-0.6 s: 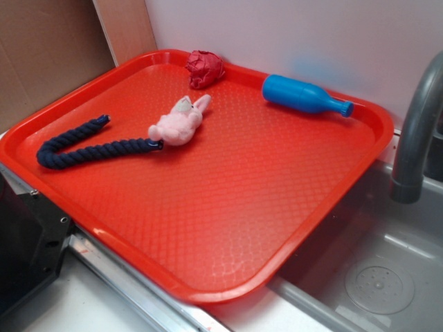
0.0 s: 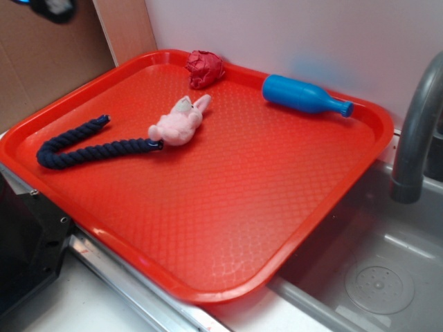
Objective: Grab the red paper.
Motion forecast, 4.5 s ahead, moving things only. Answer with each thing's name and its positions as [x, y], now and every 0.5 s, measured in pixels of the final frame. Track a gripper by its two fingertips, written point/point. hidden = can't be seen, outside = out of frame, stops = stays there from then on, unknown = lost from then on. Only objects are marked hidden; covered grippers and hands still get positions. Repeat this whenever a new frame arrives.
crumpled red paper: [205, 69] [205, 69] [205, 69] [205, 69] [204, 68] [203, 67] [202, 66] [201, 65] [186, 58] [159, 40]
robot's right gripper: [24, 4]/[58, 17] [147, 62]/[179, 75] [177, 71]/[211, 82] [178, 71]/[211, 82] [189, 79]/[221, 87] [191, 75]/[222, 82] [195, 74]/[226, 81] [203, 75]/[228, 82] [200, 79]/[224, 86] [172, 56]/[200, 59]

